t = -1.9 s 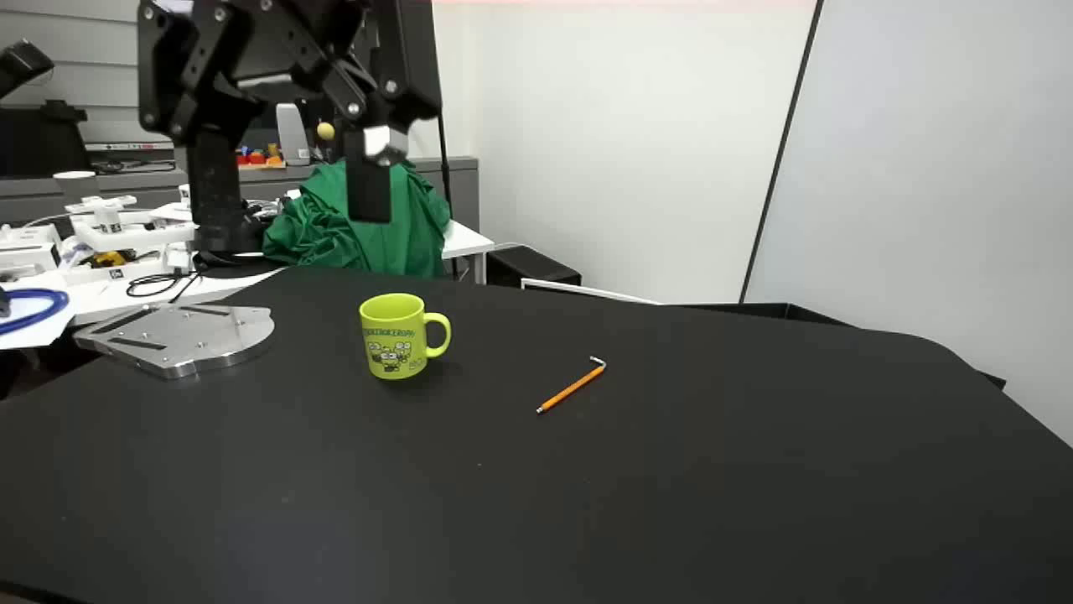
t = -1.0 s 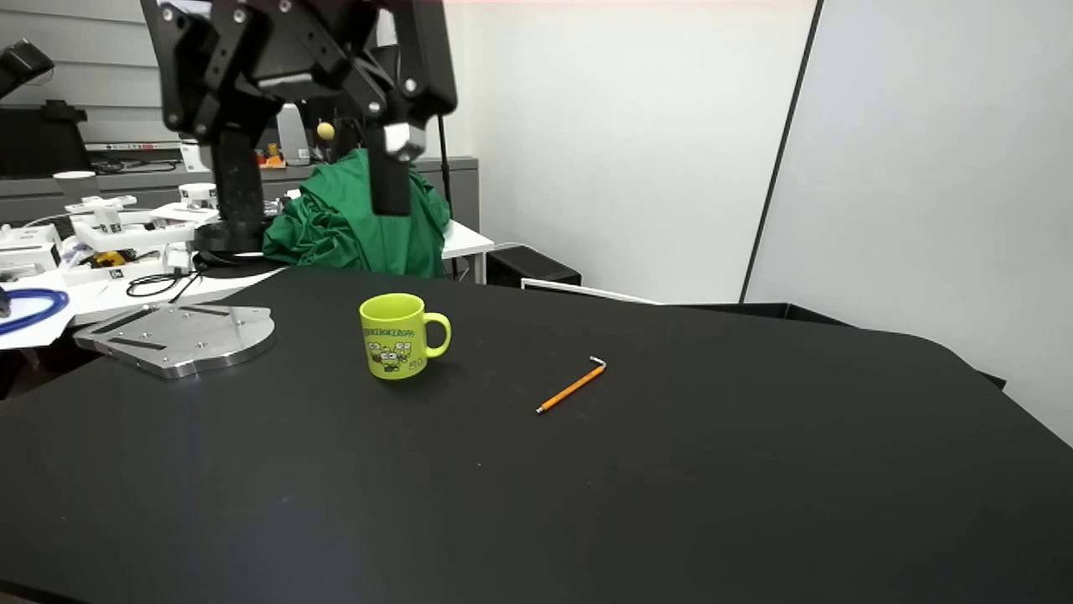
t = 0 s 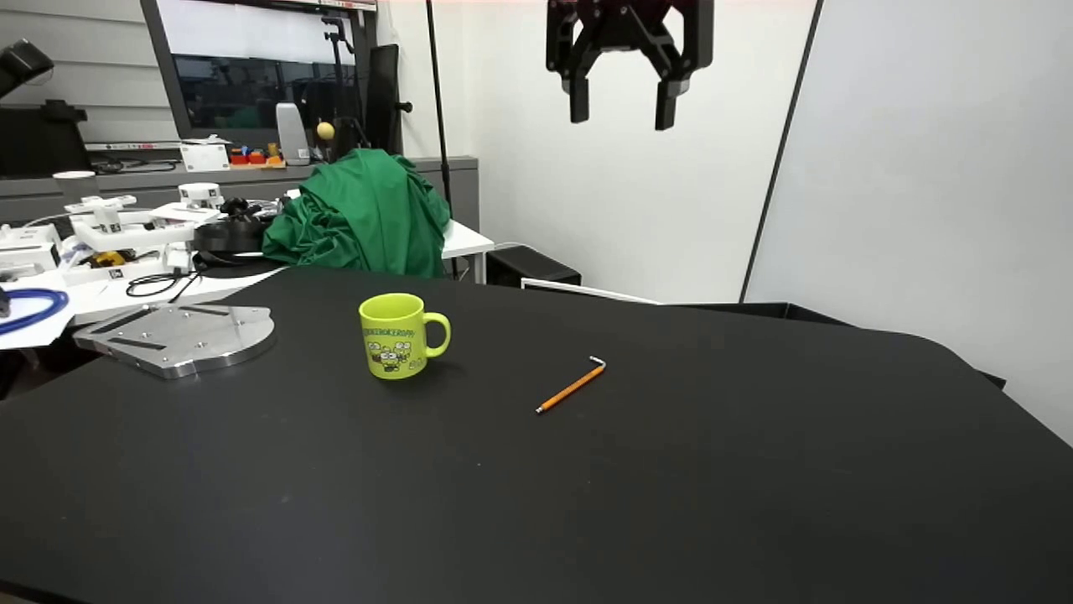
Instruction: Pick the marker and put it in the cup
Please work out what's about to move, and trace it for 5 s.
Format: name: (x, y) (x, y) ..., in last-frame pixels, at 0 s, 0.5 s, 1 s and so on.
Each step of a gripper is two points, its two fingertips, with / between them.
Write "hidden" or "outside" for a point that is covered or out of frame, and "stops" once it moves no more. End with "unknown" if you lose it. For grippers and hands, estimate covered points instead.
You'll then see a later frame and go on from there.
gripper: (662, 127)/(584, 121) (627, 188)/(574, 176) (618, 239)/(568, 223) (624, 244)/(574, 229) (638, 337)/(589, 318) (625, 366)/(578, 343) (622, 368)/(574, 344) (619, 374)/(571, 347) (619, 385)/(572, 358) (619, 393)/(572, 366) (613, 396)/(582, 378)

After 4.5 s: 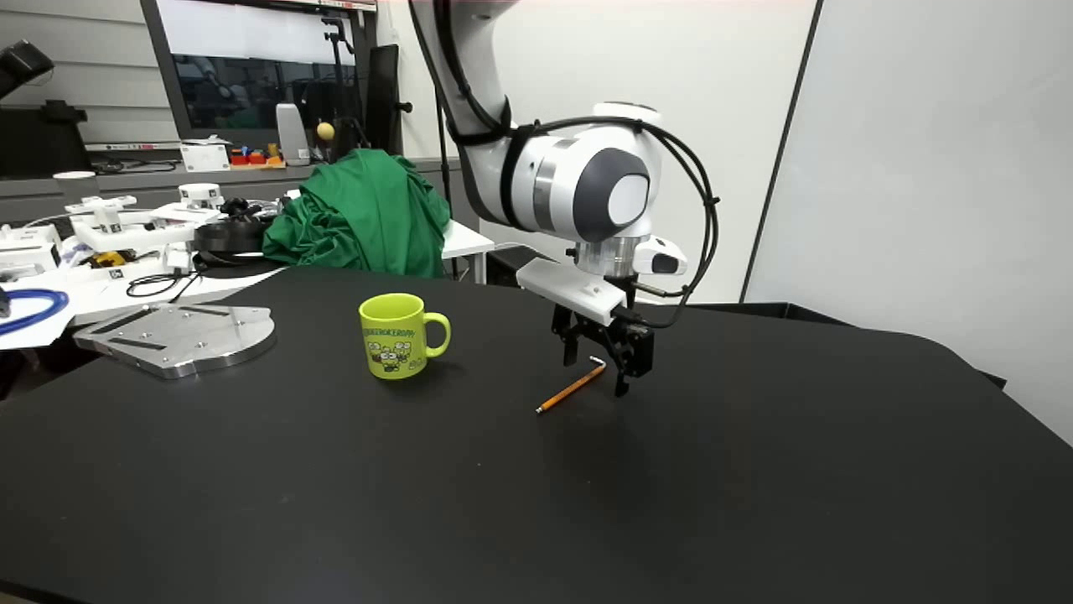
orange marker-like hex key: (572, 388) (579, 391) (586, 395) (580, 380) (565, 354) (533, 306) (493, 251) (445, 237) (417, 222) (401, 220) (393, 231)
gripper: (619, 393)/(572, 366) (613, 396)/(583, 379) (608, 388)/(603, 385) (618, 380)/(614, 376) (602, 356)/(599, 352) (549, 326)/(547, 323) (515, 273)/(514, 270) (454, 269)/(455, 267) (420, 252)/(421, 250) (407, 248)/(408, 246) (400, 260)/(401, 259)

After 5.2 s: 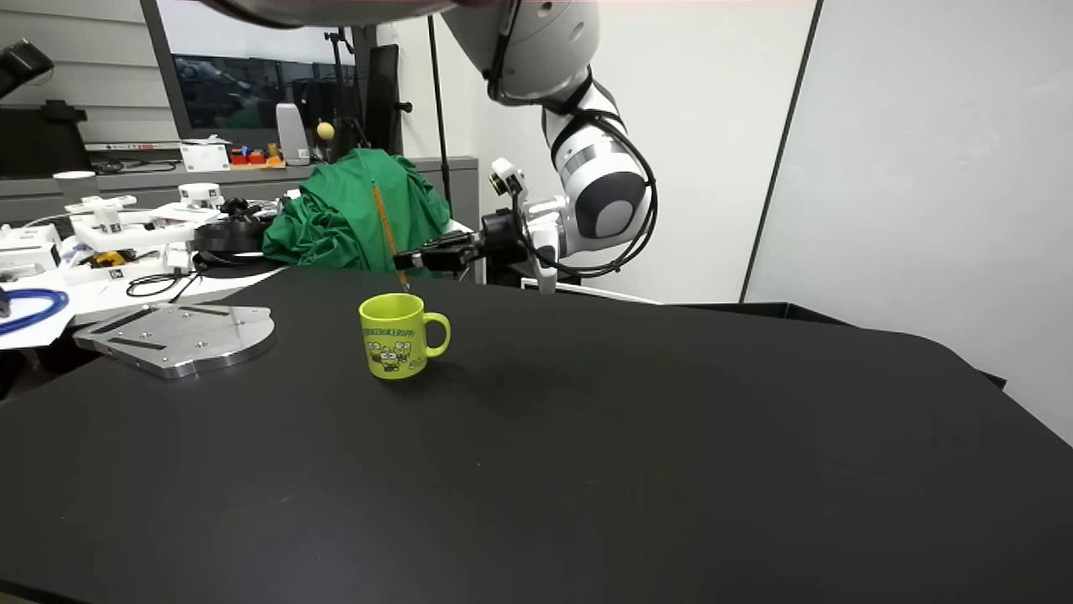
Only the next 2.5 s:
orange marker-like hex key: (389, 237) (391, 253) (392, 268) (390, 285) (382, 326) (382, 327)
gripper: (395, 267)/(396, 265) (390, 283)/(391, 281) (397, 300)/(398, 298) (396, 309)/(400, 303) (400, 309)/(407, 294) (405, 288)/(412, 271)

